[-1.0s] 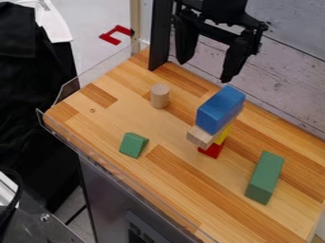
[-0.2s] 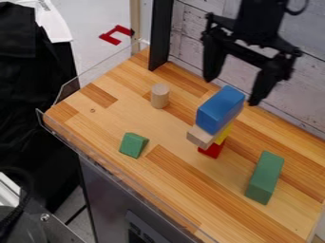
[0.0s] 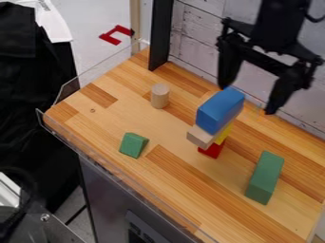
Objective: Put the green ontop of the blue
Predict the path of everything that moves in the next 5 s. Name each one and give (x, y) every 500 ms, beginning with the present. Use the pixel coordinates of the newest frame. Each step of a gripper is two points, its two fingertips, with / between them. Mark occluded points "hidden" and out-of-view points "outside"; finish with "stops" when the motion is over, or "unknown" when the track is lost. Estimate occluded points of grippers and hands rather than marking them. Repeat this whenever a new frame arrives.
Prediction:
green rectangular block: (265, 178) (265, 178) (265, 178) (265, 178) (265, 178) (265, 178) (265, 178) (268, 173) (282, 149) (311, 94) (267, 68)
black robot gripper: (222, 88)/(269, 114) (256, 120)/(303, 148) (259, 136)/(307, 162) (256, 153)/(303, 176) (252, 168)/(299, 190) (250, 172)/(294, 191) (249, 175)/(288, 192) (250, 173)/(286, 188) (266, 149)/(298, 163) (292, 94)/(319, 109) (248, 68)/(277, 80)

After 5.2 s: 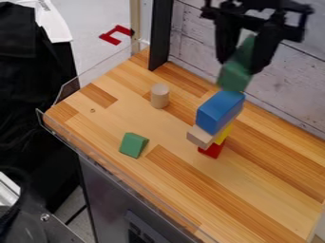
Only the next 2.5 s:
green rectangular block: (241, 62) (234, 68) (231, 73) (227, 80) (224, 88) (224, 89)
black robot gripper: (223, 62)/(253, 73) (213, 66)/(241, 77) (208, 67)/(235, 79) (205, 74)/(230, 85) (203, 84)/(228, 94) (201, 85)/(232, 95)

